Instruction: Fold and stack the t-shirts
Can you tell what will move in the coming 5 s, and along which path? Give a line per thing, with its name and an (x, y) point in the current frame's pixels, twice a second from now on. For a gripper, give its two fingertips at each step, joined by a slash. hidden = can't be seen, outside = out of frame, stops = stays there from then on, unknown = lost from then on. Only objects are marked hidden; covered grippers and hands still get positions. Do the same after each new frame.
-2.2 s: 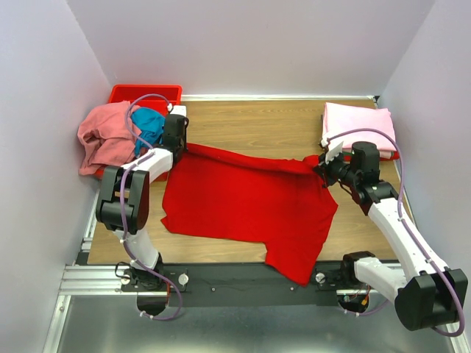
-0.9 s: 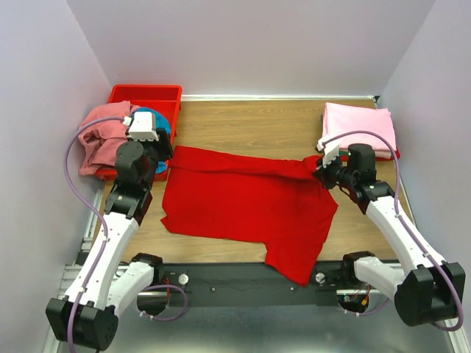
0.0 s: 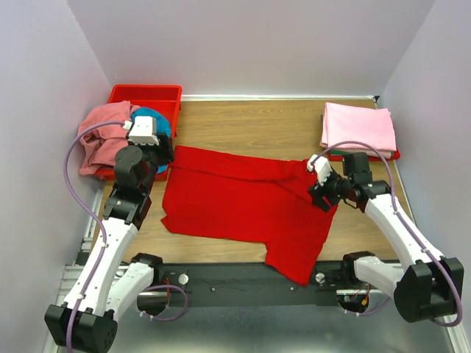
robot's left gripper: (154, 137)/(172, 137) (158, 137)/(175, 137) (160, 137)/(177, 138) (160, 137)/(178, 138) (160, 137)/(178, 138) (164, 137)/(181, 138) (182, 145)/(196, 147) (187, 147)/(201, 150) (206, 153)/(212, 153) (208, 156)/(215, 157) (209, 158)/(216, 159)
robot's right gripper: (312, 202)/(323, 187) (291, 179)/(300, 169) (290, 178)/(291, 176) (286, 183)/(286, 183) (290, 189)/(292, 184) (320, 161)/(325, 159) (319, 161)/(323, 160) (320, 160)/(325, 160) (329, 162)/(329, 162) (319, 162)/(325, 162) (319, 162)/(319, 162)

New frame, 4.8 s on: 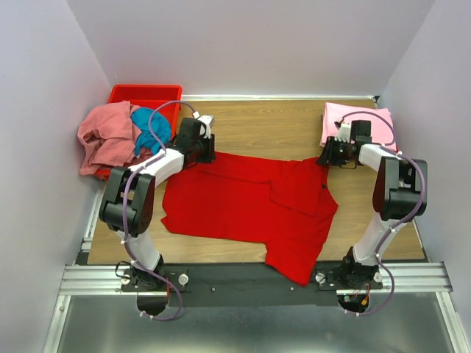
robot's left gripper: (209, 157)/(216, 157) (207, 161)/(214, 161) (207, 162)/(213, 162) (207, 162)/(213, 162) (207, 162)/(213, 163) (205, 160)/(212, 160) (183, 127)/(199, 128) (162, 137)/(184, 139) stops
robot's right gripper: (317, 162)/(322, 163) (324, 164)/(324, 164) (328, 177)/(328, 177) (330, 179)/(330, 179) (327, 178)/(327, 178) (330, 178)/(336, 179) (305, 181)/(318, 165) (283, 212)/(289, 195) (280, 207)/(285, 196) (282, 202)/(283, 200) (275, 197)/(275, 197)

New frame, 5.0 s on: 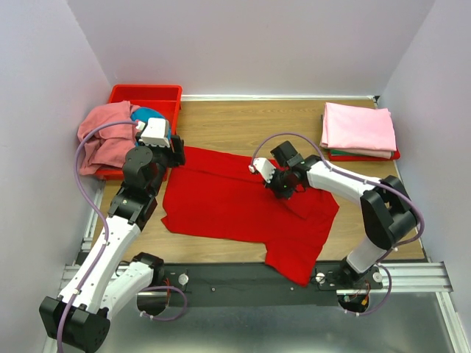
red t-shirt: (255, 206) (255, 206) (255, 206) (255, 206) (255, 206) (258, 205) (266, 202) (270, 200) stops
robot's left gripper: (162, 139)/(184, 140) (162, 139)/(183, 140) (162, 139)/(183, 140) (162, 139)/(184, 140) (162, 139)/(183, 140) (162, 139)/(183, 140) (162, 139)/(183, 140) (162, 138)/(184, 140) (165, 145)/(192, 144) (184, 173)/(205, 169) (191, 197)/(209, 189)
robot's right gripper: (276, 197)/(276, 197) (269, 199)/(269, 199) (269, 198)/(273, 187) (330, 166)/(345, 164) (322, 172)/(334, 174) (328, 175)/(328, 175) (346, 169)/(346, 169) (351, 168)/(353, 168) (356, 154)/(381, 153) (325, 180)/(340, 173) (324, 180)/(339, 171)

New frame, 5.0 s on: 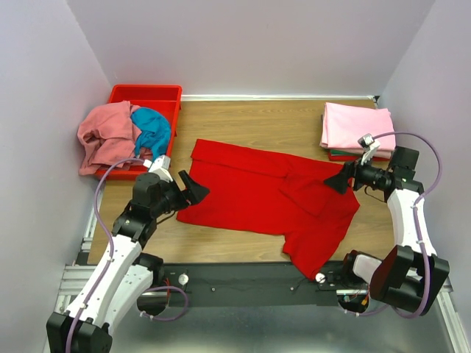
robot's left gripper: (191, 196)/(209, 189) (189, 204)/(206, 192) (183, 213)/(198, 200) (179, 218)/(191, 206) (178, 220)/(189, 210) (178, 219)/(184, 212) (182, 213)/(182, 213) (183, 200)/(183, 200) (183, 197)/(183, 197) (184, 192)/(184, 192) (185, 191)/(185, 191)
robot's right gripper: (324, 180)/(339, 171) (324, 180)/(339, 171) (324, 180)/(339, 172) (324, 181)/(339, 172) (324, 180)/(339, 172) (324, 180)/(339, 171) (324, 180)/(339, 171) (322, 188)/(333, 176) (317, 230)/(318, 208) (298, 239)/(295, 222) (294, 237)/(292, 229)

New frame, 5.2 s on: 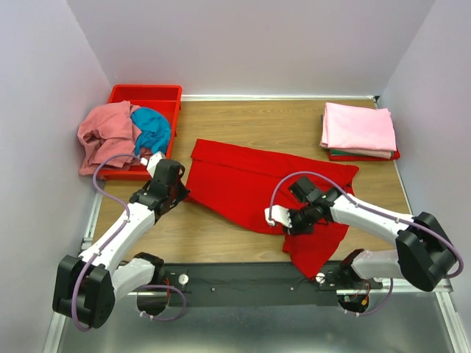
red t-shirt: (274, 199) (272, 193) (271, 187) (270, 186) (270, 186) (269, 187) (268, 188) (267, 188) (267, 188) (267, 188) (268, 184)
robot's left gripper: (185, 190)/(185, 190) (183, 189)/(183, 189) (181, 183)/(181, 183) (180, 182)/(180, 182) (180, 182)/(180, 182) (181, 183)/(181, 183) (182, 187)/(182, 187) stops
robot's right gripper: (293, 235)/(293, 232) (287, 216)/(287, 216) (281, 199)/(283, 188) (280, 229)/(278, 214) (282, 250)/(278, 237) (274, 245)/(272, 236) (277, 242)/(277, 242) (309, 227)/(309, 227) (330, 221)/(330, 221) (334, 214)/(334, 214) (337, 197)/(337, 197)

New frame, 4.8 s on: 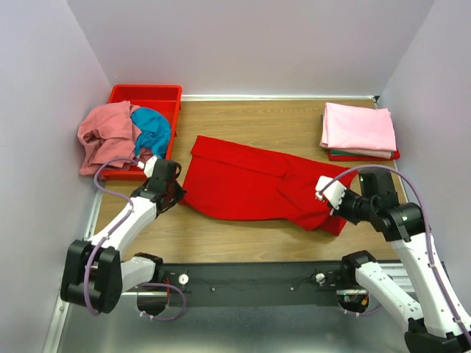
red t-shirt: (267, 187) (269, 182) (269, 179) stops
robot's left gripper: (181, 194)/(181, 194) (183, 175)/(183, 175) (186, 171)/(186, 171) (186, 170)/(186, 170) (187, 167)/(187, 167) (187, 168)/(187, 168) (187, 167)/(187, 167) (186, 161)/(195, 158) (176, 141)/(191, 139) (172, 149)/(188, 149) (172, 149)/(188, 149)
robot's right gripper: (336, 207)/(336, 207) (337, 189)/(337, 189) (338, 182)/(338, 182) (334, 182)/(334, 182) (330, 173)/(330, 173) (327, 164)/(327, 164) (324, 162)/(324, 162) (319, 157)/(326, 150) (311, 182)/(316, 171) (301, 194)/(303, 184) (298, 178)/(298, 178)

